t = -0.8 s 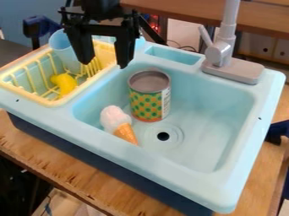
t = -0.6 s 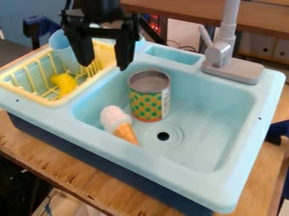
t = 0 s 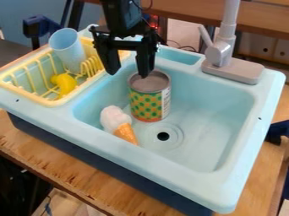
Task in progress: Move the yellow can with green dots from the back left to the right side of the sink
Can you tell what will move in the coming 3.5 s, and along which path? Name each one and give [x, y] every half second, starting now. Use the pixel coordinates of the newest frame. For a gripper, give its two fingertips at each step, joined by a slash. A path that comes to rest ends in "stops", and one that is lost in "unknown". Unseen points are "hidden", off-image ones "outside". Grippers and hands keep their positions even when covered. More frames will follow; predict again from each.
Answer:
yellow can with green dots: [149, 96] [149, 96] [149, 96] [151, 96] [162, 101] [188, 111] [201, 115] [211, 117]
black robot gripper: [114, 73]/[145, 76] [120, 74]/[150, 78] [126, 76]/[154, 80] [130, 80]/[158, 83] [141, 89]/[168, 91] [164, 103]/[193, 105] [177, 103]/[207, 101] [184, 94]/[216, 90]

